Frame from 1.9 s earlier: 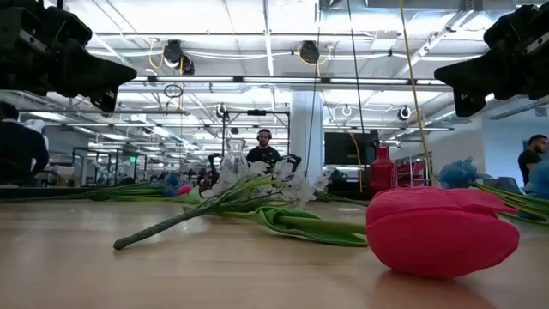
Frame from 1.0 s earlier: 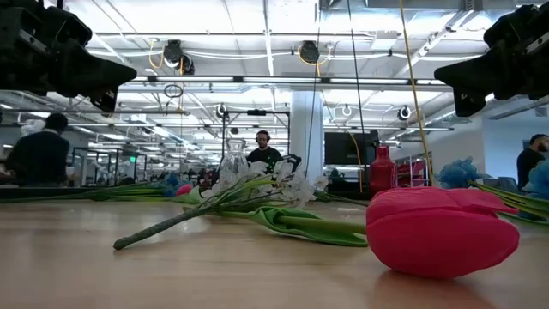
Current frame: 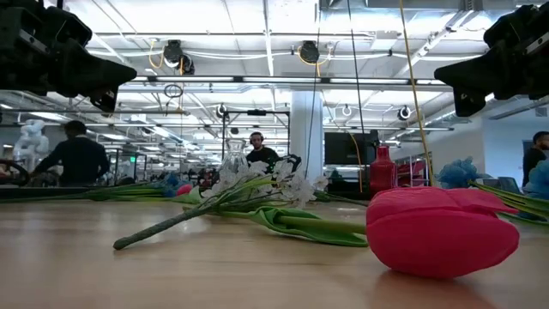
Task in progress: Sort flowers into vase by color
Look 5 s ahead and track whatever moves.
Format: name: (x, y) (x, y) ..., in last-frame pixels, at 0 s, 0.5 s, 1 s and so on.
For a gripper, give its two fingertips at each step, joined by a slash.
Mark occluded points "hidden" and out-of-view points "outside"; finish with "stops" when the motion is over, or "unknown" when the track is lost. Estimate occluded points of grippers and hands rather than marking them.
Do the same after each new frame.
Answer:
robot's right gripper: (435, 75)/(435, 75) (435, 75)/(435, 75) (435, 76)/(435, 76) (418, 111)/(418, 111) (411, 114)/(411, 114) (397, 68)/(397, 68) (401, 48)/(401, 48) outside outside outside outside

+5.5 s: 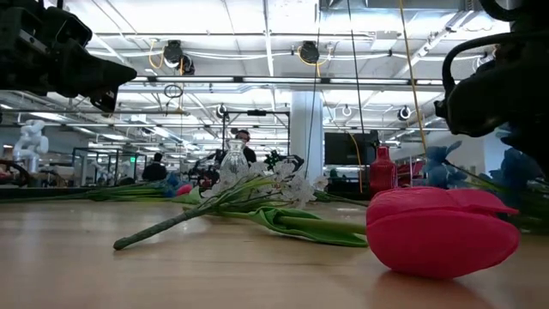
blue flower bunch: (499, 183) (429, 137) (321, 47) (262, 17) (238, 19) (238, 23) (240, 33) (233, 52) (231, 70) (245, 83) (257, 93)
robot's right gripper: outside (461, 169)/(461, 169) (319, 58)/(319, 58) (250, 6)/(250, 6) (230, 36)/(230, 36) (232, 31)/(232, 31) (236, 44)/(236, 44) (225, 65)/(225, 65) (226, 86)/(229, 88) (250, 93)/(259, 101) (298, 79)/(308, 93)

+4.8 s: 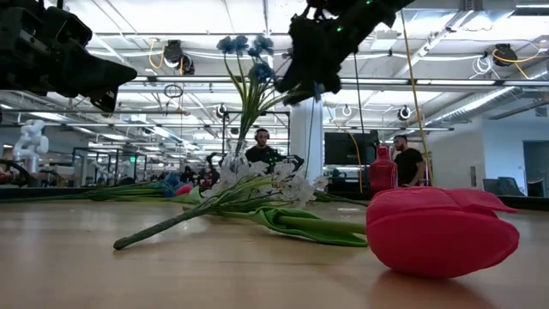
robot's left gripper: (133, 75)/(132, 75) (133, 75)/(132, 75) (133, 75)/(132, 75) (136, 67)/(136, 66) (140, 51)/(139, 50) (163, 74)/(163, 73) (160, 123)/(160, 123) (145, 155)/(151, 154) (115, 178)/(123, 182) (105, 202)/(108, 205) (107, 199)/(108, 199)
robot's right gripper: (280, 91)/(289, 101) (328, 78)/(341, 93) (385, 97)/(410, 107) (413, 76)/(448, 88) (463, 77)/(504, 84) (467, 132)/(501, 143) (458, 140)/(478, 151) (458, 143)/(473, 154) (442, 140)/(463, 153) (426, 137)/(449, 150) (422, 136)/(445, 149)

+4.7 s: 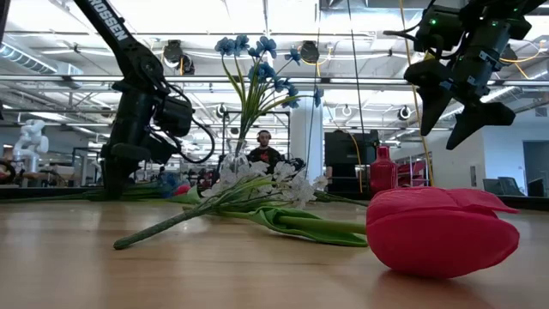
blue flower bunch: (118, 191) (130, 174) (125, 150) (121, 126) (127, 95) (152, 54) (173, 25) (184, 40) (201, 48) (212, 49) (214, 50)
robot's left gripper: (105, 204)/(106, 205) (118, 176)/(119, 176) (145, 105)/(145, 105) (139, 81)/(139, 80) (134, 115)/(135, 114) (180, 6)/(180, 5) (176, 28)/(176, 27) (190, 39)/(190, 38) (212, 50)/(213, 49) (222, 47)/(222, 47) (220, 50)/(220, 50)
robot's right gripper: (424, 137)/(448, 150) (422, 136)/(445, 149) (422, 136)/(445, 149) (419, 134)/(442, 148) (412, 132)/(434, 146) stops

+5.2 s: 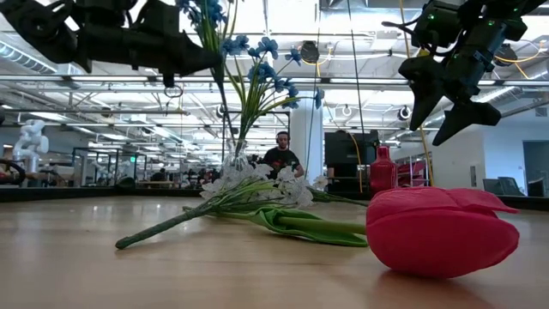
blue flower bunch: (214, 51) (225, 70) (233, 87) (232, 90) (228, 93) (221, 97) stops
white flower bunch: (314, 192) (314, 192) (314, 192) (314, 192) (314, 192) (314, 192) (313, 193) (312, 193) (333, 145) (358, 90) (367, 72)
robot's left gripper: (221, 59)/(222, 58) (234, 81)/(234, 80) (240, 104)/(240, 104) (239, 106)/(242, 100) (213, 93)/(215, 85) (178, 83)/(181, 75) (168, 101)/(171, 95) stops
robot's right gripper: (412, 132)/(434, 146) (412, 132)/(434, 146) (412, 132)/(433, 146) (411, 131)/(432, 145) (383, 112)/(402, 130) (329, 127)/(342, 139) (306, 171)/(318, 174) (323, 208)/(331, 208) (343, 154)/(343, 154) (371, 98)/(371, 98) (369, 68)/(369, 68)

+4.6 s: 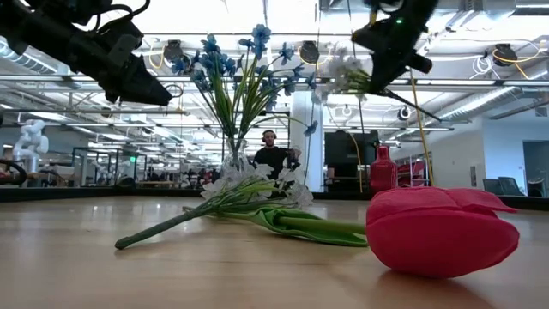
white flower bunch: (361, 83) (368, 70) (374, 61) (372, 67) (373, 82) (375, 96) (375, 105) (374, 110) (373, 115) stops
robot's right gripper: (372, 94)/(372, 94) (373, 75)/(373, 75) (371, 78)/(371, 78) (369, 84)/(369, 85) (368, 92)/(368, 92) (375, 114)/(375, 114) (372, 123)/(376, 125) (379, 123)/(389, 126) (406, 99)/(417, 104) (446, 119)/(457, 122) (446, 117)/(456, 121)

